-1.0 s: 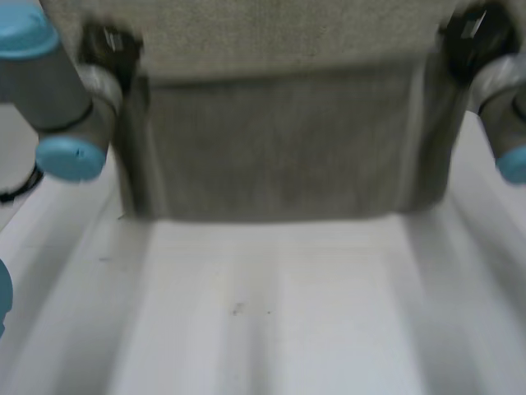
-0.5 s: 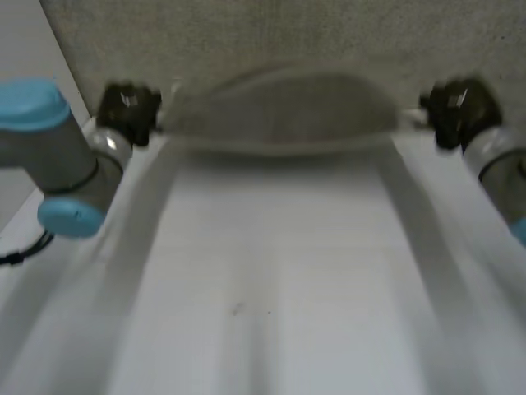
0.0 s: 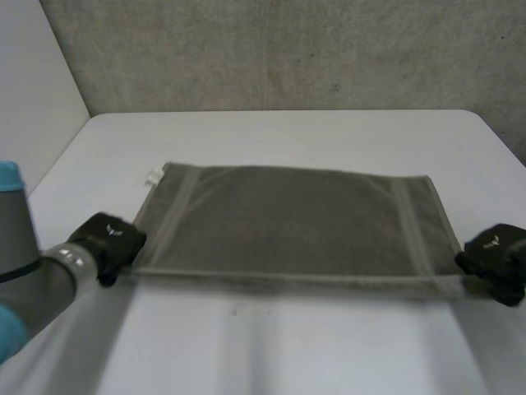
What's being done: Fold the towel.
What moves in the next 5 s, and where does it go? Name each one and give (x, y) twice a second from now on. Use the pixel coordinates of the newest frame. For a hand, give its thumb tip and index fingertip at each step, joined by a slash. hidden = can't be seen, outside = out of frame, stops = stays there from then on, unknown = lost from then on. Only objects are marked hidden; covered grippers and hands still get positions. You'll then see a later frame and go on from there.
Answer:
gray towel: (298, 227) (296, 219) (292, 220) (292, 220) (292, 220) (331, 224) (328, 229) (325, 234) (323, 235) (312, 236) (295, 236)
left black robot hand: (131, 270)/(143, 258) (155, 215)/(164, 200) (169, 179)/(187, 148) (159, 187)/(178, 118) (152, 207)/(158, 132) (155, 211)/(161, 136) (157, 214)/(164, 139) (159, 217)/(166, 142) (220, 221)/(238, 140) (224, 211)/(240, 128) (205, 193)/(214, 109)
right black robot hand: (476, 280)/(460, 265) (450, 225)/(438, 210) (428, 194)/(414, 166) (439, 183)/(425, 116) (446, 261)/(429, 215) (511, 239)/(497, 216) (430, 241)/(408, 204) (349, 243)/(318, 192) (391, 267)/(367, 206) (362, 248)/(350, 191) (274, 267)/(242, 216)

